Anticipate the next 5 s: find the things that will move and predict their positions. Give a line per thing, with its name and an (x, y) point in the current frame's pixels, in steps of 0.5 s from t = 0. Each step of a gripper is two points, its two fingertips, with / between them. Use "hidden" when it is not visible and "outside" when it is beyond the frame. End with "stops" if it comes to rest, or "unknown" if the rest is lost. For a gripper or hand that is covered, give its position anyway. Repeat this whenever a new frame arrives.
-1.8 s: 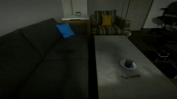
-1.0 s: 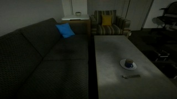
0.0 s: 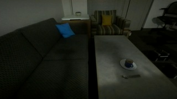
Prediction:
black robot gripper: outside outside outside outside outside outside outside (158, 43)/(170, 48) (155, 50)/(166, 57) (151, 59)/(163, 68) (150, 61)/(161, 70)

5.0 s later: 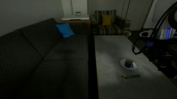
black robot gripper: (150, 61)/(161, 70) (146, 71)/(157, 80) (145, 72)/(156, 82) (143, 74)/(154, 84) (138, 74)/(149, 84) (134, 74)/(144, 84) (134, 75)/(140, 85) (136, 73)/(140, 83) (139, 71)/(141, 79) (138, 74)/(140, 79) (138, 76)/(139, 79)

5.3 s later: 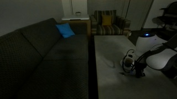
metal spoon: (130, 75) (129, 76) (124, 82) (121, 80) (118, 77) (116, 74) (114, 69) (112, 63) (110, 58) (113, 59) (111, 63)
black robot gripper: (137, 76)/(138, 77) (136, 78)/(137, 79) (133, 83)/(133, 85) (129, 82)/(129, 84) (126, 80)/(126, 81) (122, 77)/(122, 79) (119, 73)/(119, 74) (116, 67)/(115, 69) (113, 62)/(112, 64) (116, 63)/(115, 64) (116, 65)/(114, 65)

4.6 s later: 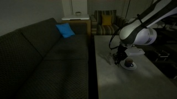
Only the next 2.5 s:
metal spoon: (114, 59) (110, 64) (107, 68) (103, 73) stops
black robot gripper: (117, 63)/(116, 64) (116, 65)/(114, 66) (116, 67)/(112, 67) (115, 68)/(111, 68) stops

